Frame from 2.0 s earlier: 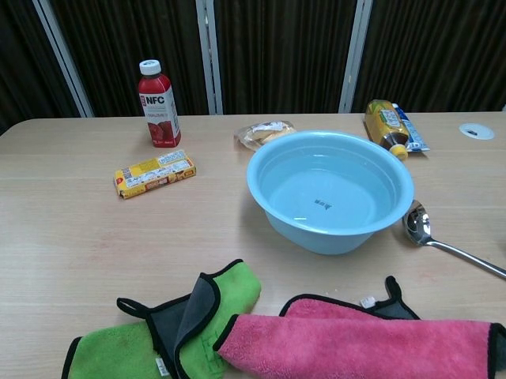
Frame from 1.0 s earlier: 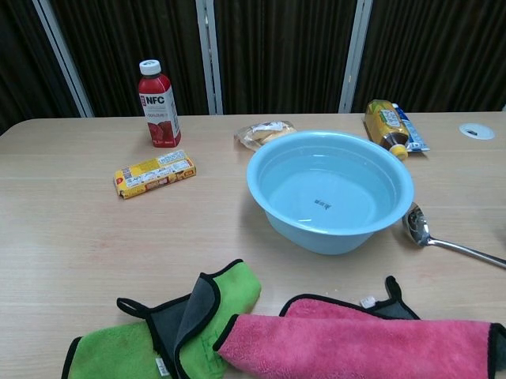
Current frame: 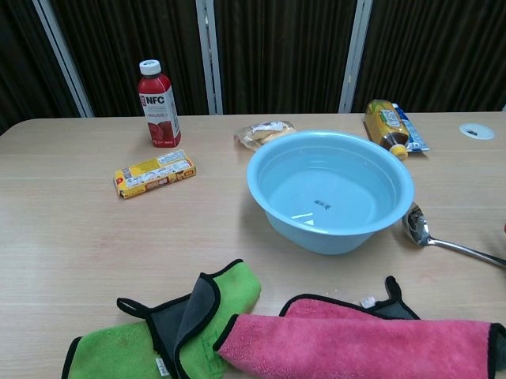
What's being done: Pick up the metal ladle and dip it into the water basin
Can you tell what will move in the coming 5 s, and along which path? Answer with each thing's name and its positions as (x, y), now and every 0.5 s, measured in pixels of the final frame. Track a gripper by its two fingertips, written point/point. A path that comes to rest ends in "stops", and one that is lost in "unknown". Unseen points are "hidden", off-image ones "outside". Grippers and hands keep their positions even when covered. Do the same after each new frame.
metal ladle: (449, 244) (449, 244) (450, 244) (451, 243) (456, 246) (464, 253) (472, 252) (484, 245) (500, 225) hidden hidden

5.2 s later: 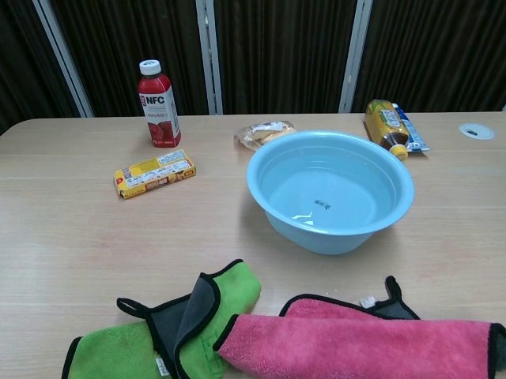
metal ladle: hidden hidden (504, 187) (503, 179) (445, 137) (411, 151) (389, 169) (374, 169) (371, 178) (383, 195) (397, 196)
right gripper: outside outside outside outside outside outside (459, 130)/(470, 141) (425, 138)/(434, 149) (420, 149)/(428, 160) (432, 171)/(441, 183) (453, 179)/(464, 191)

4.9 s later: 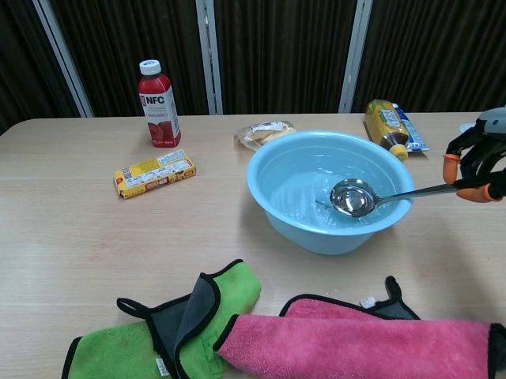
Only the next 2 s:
metal ladle: (394, 196) (409, 198) (415, 194) (405, 188) (392, 178)
right gripper: (449, 181)/(459, 193) (470, 170)/(481, 181) (476, 165)/(487, 174) (463, 148)/(474, 155) (448, 130)/(459, 137)

